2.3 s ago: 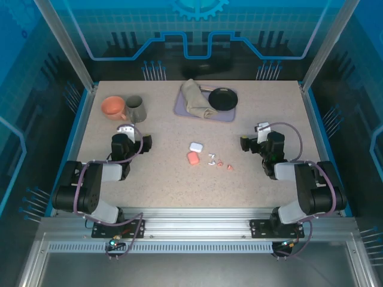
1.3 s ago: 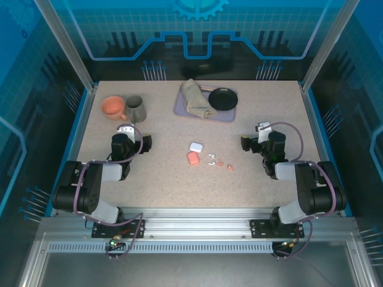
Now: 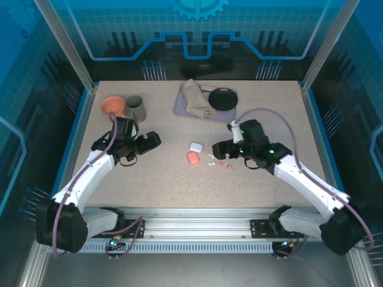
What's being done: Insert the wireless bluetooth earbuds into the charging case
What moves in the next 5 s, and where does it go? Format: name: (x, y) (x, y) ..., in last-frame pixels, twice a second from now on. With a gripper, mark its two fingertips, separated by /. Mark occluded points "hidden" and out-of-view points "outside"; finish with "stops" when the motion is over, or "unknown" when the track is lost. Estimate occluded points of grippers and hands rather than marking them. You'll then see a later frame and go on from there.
robot's left gripper: (140, 151)/(157, 142) (124, 153)/(143, 142) (123, 154)/(142, 144) (123, 154)/(142, 143) (123, 154)/(142, 143) (123, 153)/(142, 143) (125, 153)/(145, 142) (142, 151)/(159, 142) (165, 146)/(177, 143) (185, 152)/(195, 150) (194, 158)/(198, 157)
robot's right gripper: (215, 148)/(232, 144) (193, 158)/(207, 151) (188, 164)/(201, 158) (188, 165)/(200, 160) (188, 164)/(198, 160) (189, 163)/(198, 160) (190, 164)/(198, 160) (197, 167)/(203, 161) (198, 161)/(202, 152) stops

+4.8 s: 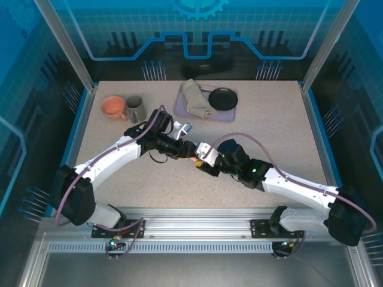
robot's left gripper: (193, 157)/(199, 156) (195, 157)/(198, 157) (188, 149)/(191, 152) (190, 151)/(191, 156) (191, 152)/(192, 157) (192, 152)/(193, 157) (193, 153)/(193, 159) (192, 154)/(193, 163) (192, 155)/(193, 160) stops
robot's right gripper: (198, 162)/(202, 153) (198, 165)/(206, 149) (210, 165)/(219, 146) (203, 157)/(204, 139) (197, 160)/(198, 144) (196, 158)/(196, 150) (197, 158)/(197, 153) (197, 159)/(197, 154) (197, 159)/(197, 155) (201, 160)/(202, 148) (200, 166)/(206, 144)

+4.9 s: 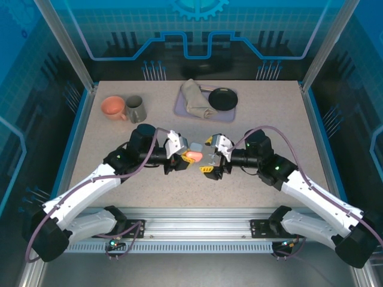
pink charging case: (194, 156) (194, 157) (194, 157) (193, 157) (190, 154) (186, 152) (184, 151) stops
robot's left gripper: (193, 156)/(194, 161) (193, 158)/(194, 162) (193, 158)/(194, 163) (193, 159)/(194, 164) (190, 156)/(192, 160) (183, 153)/(185, 157) (183, 154)/(185, 158) (183, 154)/(185, 159) stops
robot's right gripper: (201, 167)/(206, 145) (198, 163)/(205, 142) (197, 159)/(204, 139) (200, 152)/(207, 134) (214, 145)/(226, 129) (228, 155)/(242, 153) (228, 166)/(239, 166) (219, 157)/(227, 157) (214, 160)/(221, 159) (209, 161)/(215, 161) (211, 154)/(218, 153)

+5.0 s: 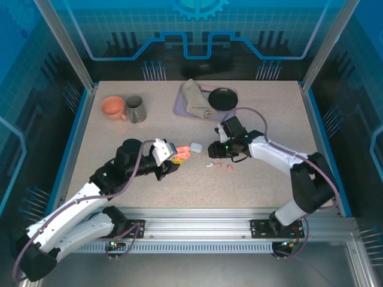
pink charging case: (182, 153) (182, 154) (182, 154) (182, 154) (183, 155) (185, 154) (188, 153) (191, 150) (192, 145) stops
pink earbud: (218, 165) hidden hidden hidden hidden hidden hidden (207, 138) (198, 140) hidden hidden
robot's left gripper: (180, 155)/(182, 160) (180, 157)/(182, 161) (180, 157)/(182, 161) (180, 157)/(183, 162) (181, 157)/(183, 162) (182, 157)/(184, 161) (186, 155)/(189, 159) (189, 154)/(192, 157) (193, 148)/(195, 152) stops
robot's right gripper: (211, 154)/(218, 153) (216, 163)/(223, 164) (216, 164)/(222, 165) (216, 164)/(221, 165) (216, 163)/(220, 164) (217, 159)/(221, 159) (221, 147)/(225, 145) (212, 140)/(216, 135) (199, 143)/(202, 137) (193, 146)/(195, 140) (190, 148)/(192, 142)

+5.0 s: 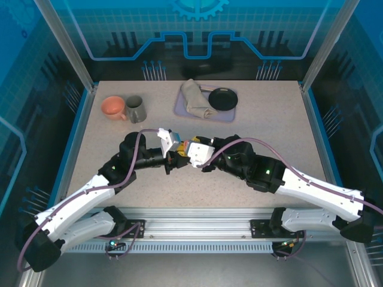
pink earbud: hidden hidden hidden hidden hidden (189, 148) (189, 146) (186, 145) (184, 145) (182, 146) (181, 148)
robot's left gripper: (193, 150)/(194, 154) (192, 150)/(194, 155) (192, 151)/(194, 156) (192, 151)/(194, 156) (192, 151)/(194, 155) (193, 150)/(194, 154) (192, 147)/(194, 152) (189, 143)/(191, 148) (187, 143)/(190, 148) (184, 144)/(187, 150) (183, 146)/(186, 151)
robot's right gripper: (190, 147)/(192, 141) (190, 150)/(191, 144) (189, 152)/(190, 145) (188, 152)/(190, 144) (188, 152)/(190, 142) (187, 153)/(191, 140) (218, 130)/(228, 119) (231, 144)/(243, 144) (230, 166)/(240, 167) (227, 165)/(236, 166) (226, 167)/(235, 168)

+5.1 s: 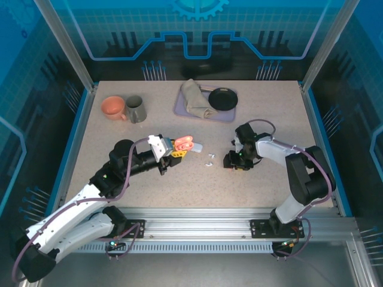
pink charging case: (184, 144) (184, 144) (183, 144) (183, 145) (183, 145) (182, 145) (182, 145) (182, 145) (185, 144) (190, 143) (197, 142)
pink earbud: (181, 148) (181, 148) (180, 148) (180, 148) (180, 148) (179, 148) (179, 149) (179, 149) (182, 147) (187, 145) (194, 143)
robot's left gripper: (183, 146)/(186, 151) (183, 146)/(186, 151) (183, 146)/(185, 151) (183, 147)/(185, 152) (182, 147)/(185, 151) (182, 147)/(184, 152) (182, 148)/(184, 152) (181, 147)/(184, 152) (185, 148)/(188, 152) (189, 147)/(192, 151) (202, 145)/(205, 148)
robot's right gripper: (226, 167)/(235, 168) (223, 166)/(232, 166) (224, 168)/(231, 167) (226, 168)/(231, 167) (226, 168)/(231, 167) (226, 168)/(231, 167) (226, 168)/(231, 167) (226, 166)/(231, 165) (225, 158)/(230, 158) (224, 139)/(229, 138) (216, 128)/(221, 125)

